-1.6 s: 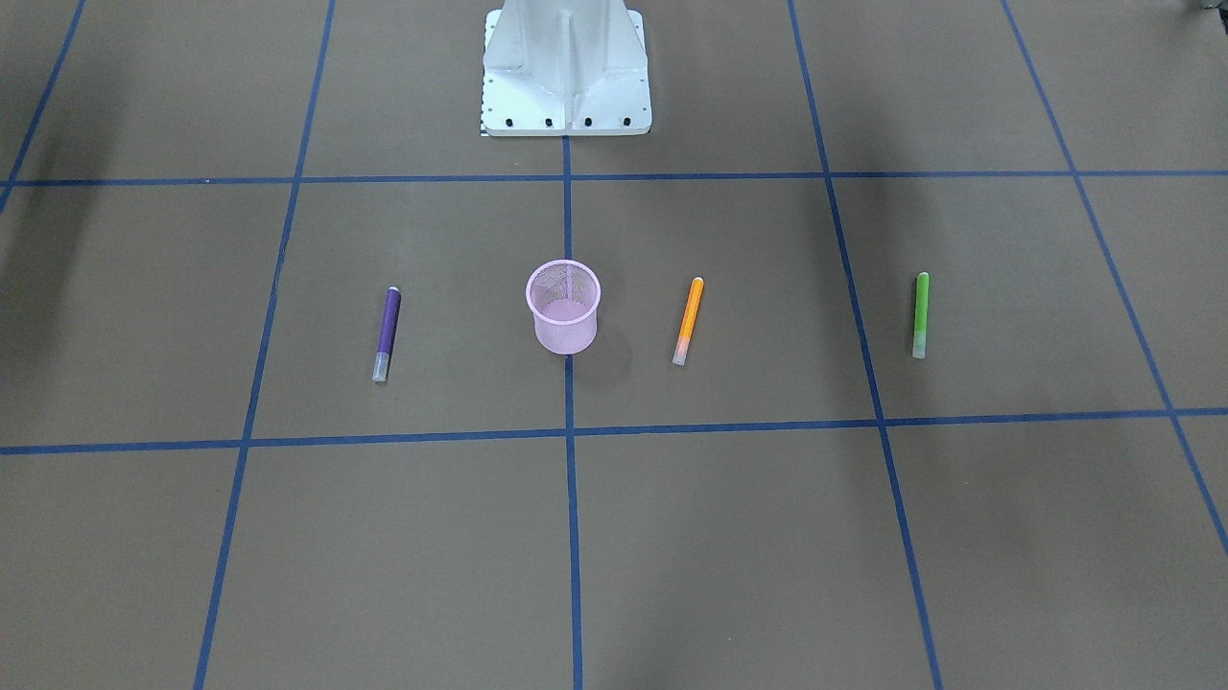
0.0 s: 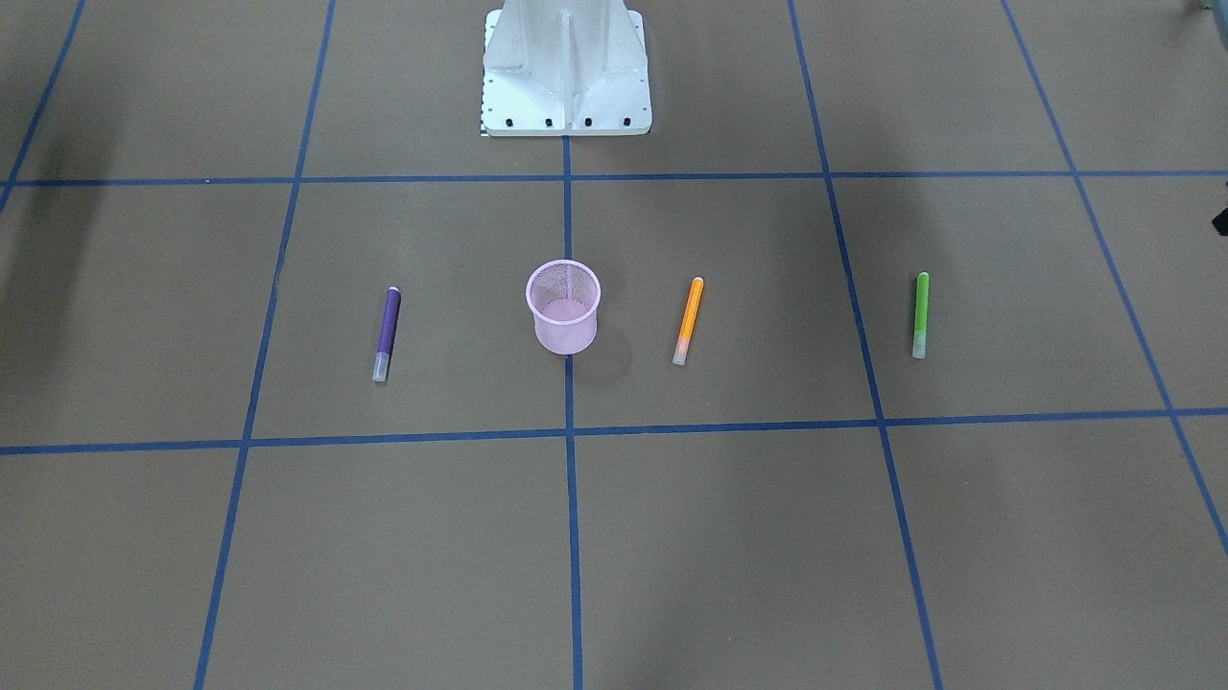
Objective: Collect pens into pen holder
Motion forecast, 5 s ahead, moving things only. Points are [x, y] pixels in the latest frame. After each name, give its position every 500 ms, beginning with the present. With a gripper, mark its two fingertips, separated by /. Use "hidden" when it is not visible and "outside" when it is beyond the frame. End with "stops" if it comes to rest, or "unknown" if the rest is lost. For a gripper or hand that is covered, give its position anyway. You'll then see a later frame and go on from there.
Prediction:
green pen: [921, 314] [921, 314] [921, 314] [921, 314] [921, 314] [921, 314] [921, 314] [921, 314] [914, 306] [903, 293] [857, 278]
robot's left gripper: outside/[1223, 230] [1122, 271]/[1053, 269] [1002, 298]/[934, 291] [966, 324]/[900, 316] [958, 333]/[897, 325] [946, 333]/[894, 325] [941, 333]/[895, 326] [937, 334]/[898, 328] [923, 330]/[912, 329] [907, 311]/[895, 308] [876, 300]/[863, 295]

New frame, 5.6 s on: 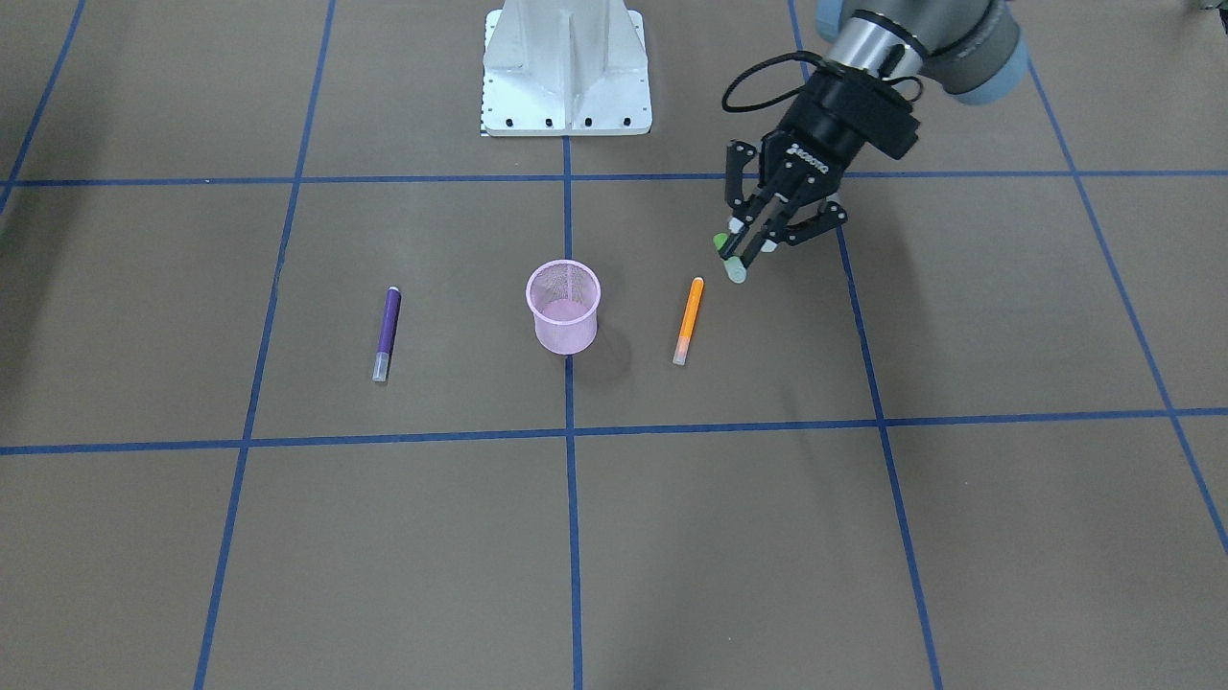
green pen: [729, 255] [672, 254] [649, 255] [649, 257] [649, 259] [650, 261] [650, 262] [650, 264] [641, 261] [626, 257] [611, 252]
robot's left gripper: [740, 269]/[727, 262] [660, 266]/[648, 258] [656, 268]/[643, 260] [655, 269]/[643, 261] [656, 271]/[644, 263] [658, 274]/[645, 266] [657, 275]/[645, 267] [657, 276]/[645, 268] [658, 277]/[645, 269] [656, 276]/[644, 268] [627, 265]/[614, 257]

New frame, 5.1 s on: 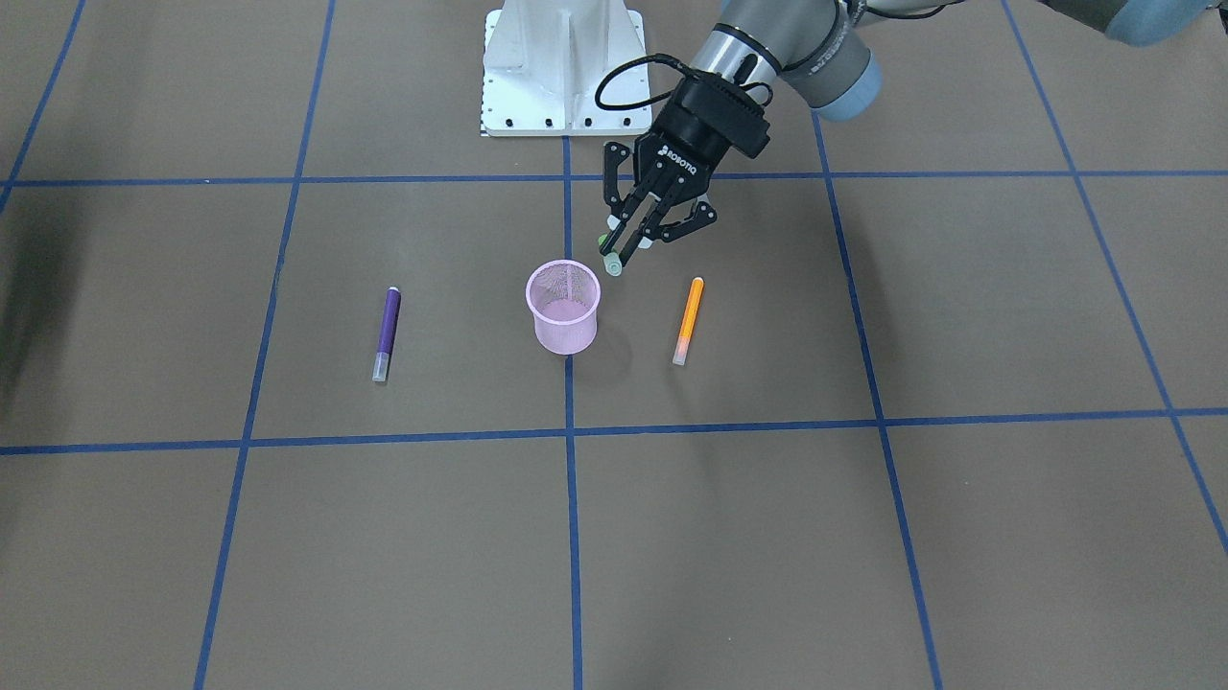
green pen: [608, 251] [590, 277] [572, 303] [567, 301] stops
yellow pen: hidden hidden hidden hidden hidden hidden [144, 351] [234, 335] [367, 308] [411, 290] [421, 286]
robot's left gripper: [617, 265]/[605, 257] [579, 297]/[566, 290] [577, 315]/[565, 308] [571, 311]/[557, 303] [582, 292]/[525, 254] [610, 307]/[544, 267] [682, 311]/[614, 285] [725, 322]/[658, 301] [727, 337]/[662, 320] [712, 343]/[654, 328] [710, 345]/[661, 332]
robot's right gripper: outside outside outside outside outside outside [52, 367]/[34, 378] [260, 339]/[246, 350] [394, 302]/[381, 312] [424, 289]/[411, 299] [431, 285]/[418, 296]

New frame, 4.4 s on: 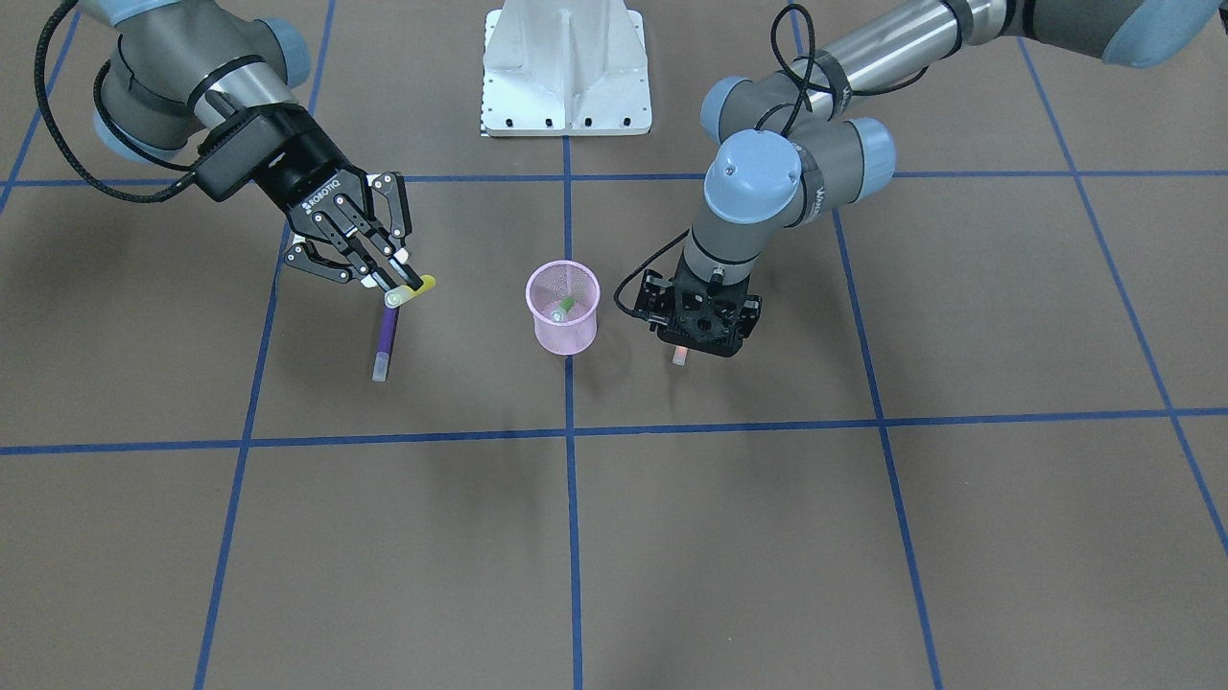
orange pen: [689, 320] [689, 320] [689, 319] [691, 318] [713, 325] [737, 333] [749, 335] [752, 334] [755, 334] [729, 327] [696, 319]
yellow pen: [409, 291] [418, 287] [424, 284] [427, 282] [471, 279] [519, 275] [542, 281] [548, 292] [555, 303] stops
robot's left gripper: [714, 343]/[654, 327] [711, 345]/[659, 331] [702, 342]/[670, 335] [692, 337]/[681, 335] [714, 345]/[701, 341] [743, 353]/[729, 349] [750, 350]/[737, 345] [753, 351]/[739, 346] [758, 352]/[744, 347] [747, 341]/[732, 334] [717, 354]/[703, 346]
robot's right gripper: [420, 291]/[408, 301] [429, 286]/[416, 296] [436, 284]/[423, 294] [438, 282]/[426, 292] [487, 261]/[475, 273] [535, 264]/[524, 274] [563, 281]/[552, 290] [575, 280]/[564, 289] [589, 255]/[543, 292] [548, 246]/[477, 281] [444, 274]/[367, 291]

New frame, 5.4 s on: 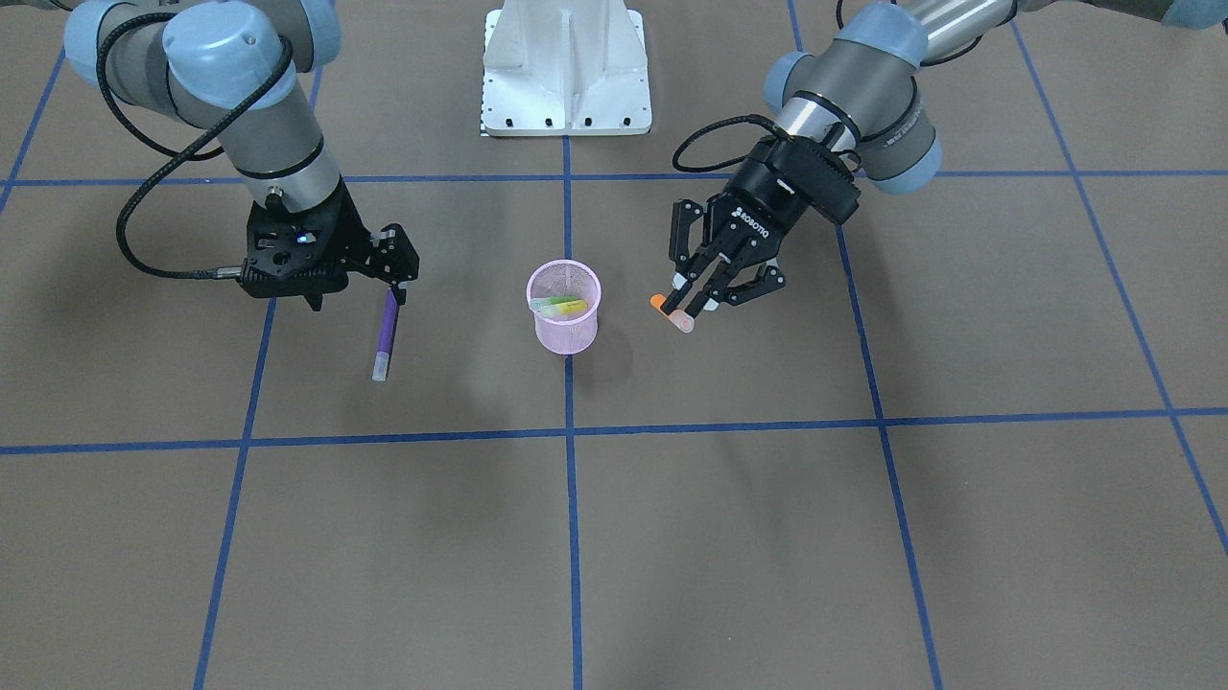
orange pen: [672, 312] [612, 292] [584, 301] [577, 307] stops
robot's left gripper: [677, 325]/[665, 316] [613, 299]/[602, 289] [585, 320]/[574, 312] [580, 317]/[566, 307] [594, 308]/[536, 260] [600, 296]/[537, 240] [639, 320]/[570, 265] [719, 321]/[644, 272] [734, 320]/[658, 271] stops
robot's right gripper: [401, 300]/[325, 307] [389, 330]/[315, 328] [389, 337]/[317, 334] [396, 339]/[324, 336] [404, 342]/[334, 339] [415, 332]/[349, 330] [417, 326]/[355, 325] [411, 328]/[355, 326] [409, 334]/[359, 333] stops

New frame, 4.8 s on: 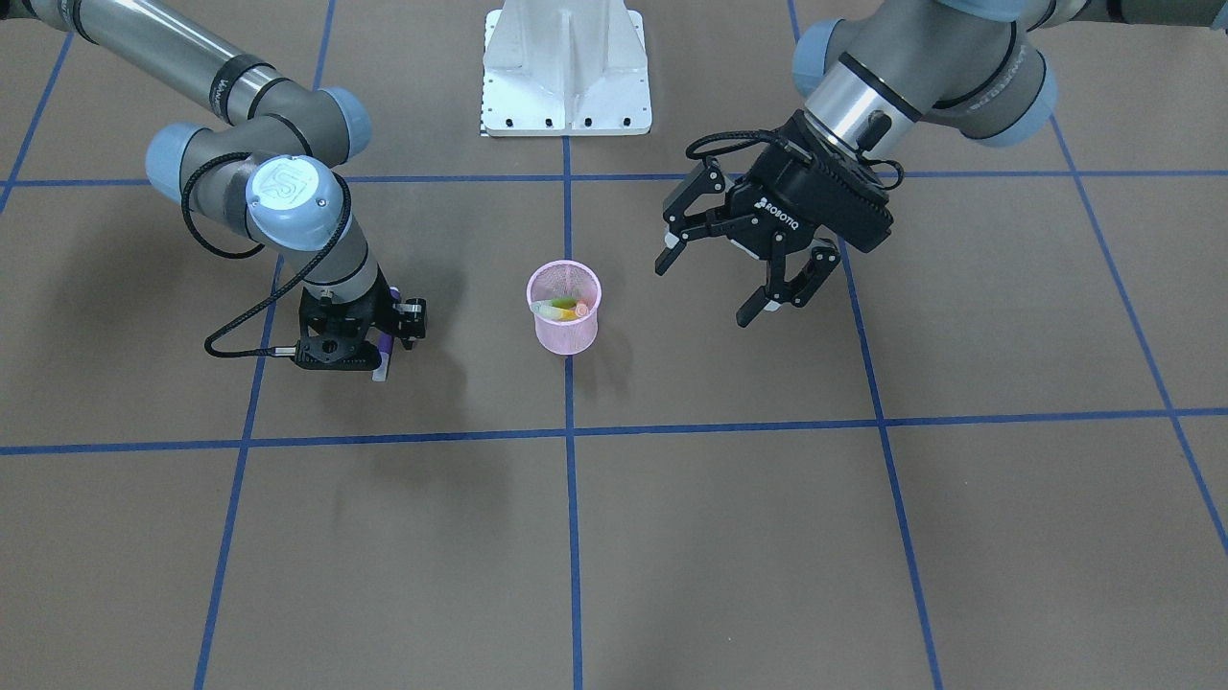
purple pen: [386, 333] [386, 333] [385, 333] [385, 333] [384, 333] [403, 343] [430, 353] [491, 322] [534, 301] [547, 295] [560, 289]
robot's left gripper: [735, 321]/[660, 273] [736, 323]/[661, 275] [736, 323]/[661, 275] [736, 323]/[660, 275] [735, 322]/[660, 274] [739, 324]/[663, 276] [761, 335]/[684, 288] [815, 353]/[736, 311] [878, 367]/[799, 328] [888, 370]/[810, 333] [895, 374]/[817, 338]
robot's right gripper: [408, 343]/[360, 343] [406, 344]/[362, 343] [402, 345]/[364, 345] [398, 346]/[368, 346] [389, 346]/[377, 346] [395, 347]/[382, 347] [443, 357]/[430, 362] [499, 341]/[485, 349] [560, 290]/[547, 299] [567, 279]/[556, 287] [569, 284]/[558, 292]

